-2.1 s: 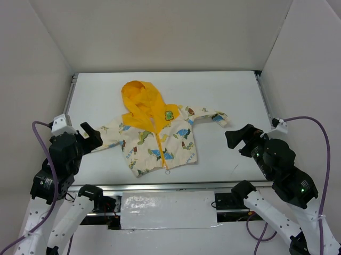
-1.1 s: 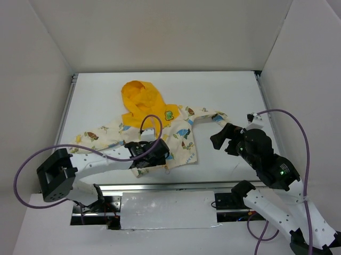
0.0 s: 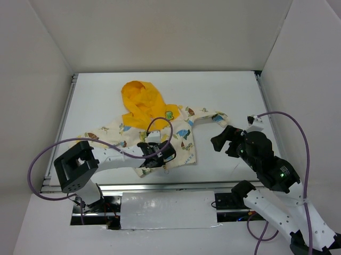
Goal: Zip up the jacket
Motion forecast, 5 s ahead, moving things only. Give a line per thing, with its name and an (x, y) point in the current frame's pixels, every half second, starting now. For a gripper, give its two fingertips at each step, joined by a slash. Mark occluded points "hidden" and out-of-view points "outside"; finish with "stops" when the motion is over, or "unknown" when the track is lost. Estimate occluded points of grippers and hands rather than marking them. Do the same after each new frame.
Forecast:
robot's left gripper: (157, 161)/(157, 161) (154, 154)/(157, 153) (158, 160)/(158, 160) (159, 159)/(159, 159) (158, 159)/(158, 159) (155, 160)/(163, 159) (160, 165)/(167, 165) (162, 164)/(169, 164) (166, 164)/(167, 164) (163, 165)/(163, 165) (152, 166)/(153, 166)
robot's right gripper: (212, 139)/(229, 143) (199, 141)/(215, 144) (184, 146)/(197, 147) (162, 150)/(172, 154) (157, 151)/(162, 154) (160, 152)/(160, 152) (164, 151)/(164, 151) (163, 155)/(163, 155) (162, 155)/(162, 155) (164, 151)/(171, 151) (177, 160)/(186, 157)

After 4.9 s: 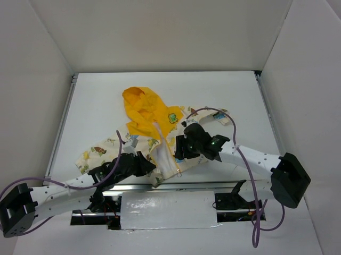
robot's left gripper: (154, 165)/(155, 165) (151, 168)/(151, 168) (151, 168)/(151, 168) (151, 168)/(151, 168) (156, 156)/(156, 155) (158, 152)/(158, 152) (159, 154)/(159, 154) (160, 156)/(160, 156) stops
robot's right gripper: (176, 156)/(185, 154) (178, 165)/(186, 161) (180, 167)/(185, 165) (182, 165)/(182, 165) (170, 153)/(170, 153) (165, 157)/(165, 157) (167, 153)/(167, 153) stops

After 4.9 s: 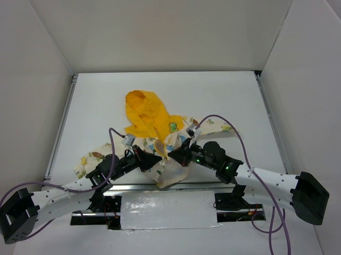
robot's left gripper: (161, 157)/(161, 157) (161, 156)/(161, 157) (159, 155)/(160, 155) (161, 156)/(161, 157) (161, 157)/(162, 157) (163, 159)/(163, 159) (167, 163)/(167, 163) (168, 164)/(168, 164) (169, 168)/(169, 168) stops
robot's right gripper: (169, 153)/(169, 153) (169, 152)/(169, 152) (169, 152)/(169, 152) (169, 152)/(169, 152) (169, 152)/(169, 152) (169, 152)/(169, 152) (168, 154)/(168, 154) (170, 155)/(171, 154) (166, 155)/(175, 150) (174, 170)/(181, 166) (170, 173)/(176, 170)

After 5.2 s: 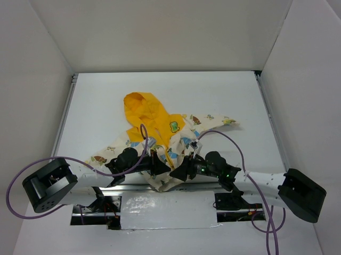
robot's right gripper: (170, 174)/(175, 170) (169, 173)/(174, 170) (169, 172)/(174, 169) (171, 172)/(174, 170) (171, 174)/(174, 172) (172, 175)/(172, 174) (173, 172)/(173, 172) (172, 171)/(172, 171) (172, 169)/(172, 169) (173, 167)/(173, 167) (175, 167)/(175, 167)

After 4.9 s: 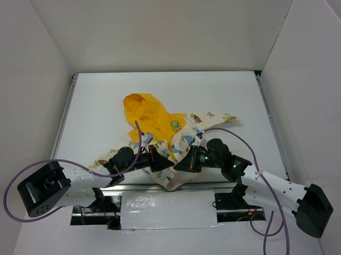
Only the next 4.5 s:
cream patterned jacket with yellow hood: (161, 142) (162, 142) (163, 143) (164, 143) (166, 139) (169, 133) (167, 139) stops
robot's left gripper: (173, 162)/(173, 162) (173, 163)/(173, 163) (174, 165)/(174, 165) (173, 163)/(174, 163) (171, 170)/(172, 171) (169, 162)/(169, 162) (162, 177)/(164, 177) (144, 147)/(159, 147) (81, 134)/(98, 122) (54, 147)/(73, 133)
robot's right gripper: (174, 167)/(174, 167) (176, 166)/(176, 166) (171, 159)/(171, 159) (168, 148)/(168, 148) (161, 118)/(161, 118) (167, 89)/(167, 89) (181, 68)/(181, 68) (183, 89)/(195, 96) (227, 124)/(243, 127) (247, 141)/(266, 145)

